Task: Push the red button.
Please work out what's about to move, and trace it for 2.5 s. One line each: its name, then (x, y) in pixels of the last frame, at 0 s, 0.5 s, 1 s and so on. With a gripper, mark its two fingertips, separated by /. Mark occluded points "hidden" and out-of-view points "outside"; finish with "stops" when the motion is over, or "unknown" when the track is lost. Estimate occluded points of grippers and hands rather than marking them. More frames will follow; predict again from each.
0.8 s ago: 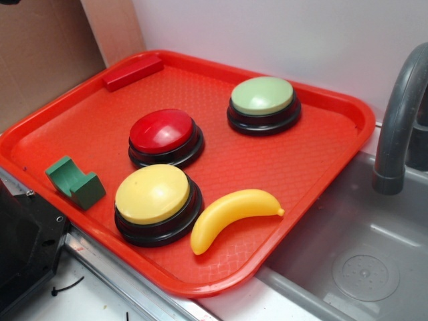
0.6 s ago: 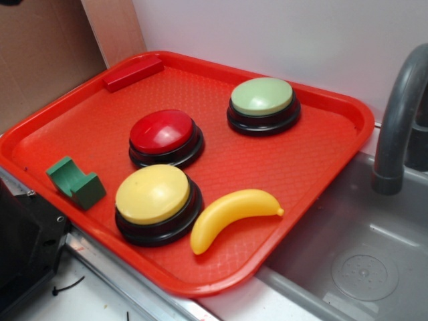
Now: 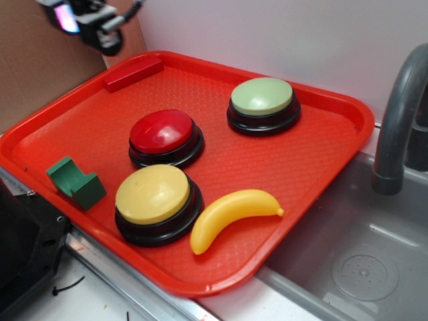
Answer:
black robot gripper: (112, 54)/(92, 40) (159, 115)/(141, 103) (183, 148)/(165, 132) (174, 127)/(157, 112) (166, 102)/(148, 87) (164, 86)/(145, 71)

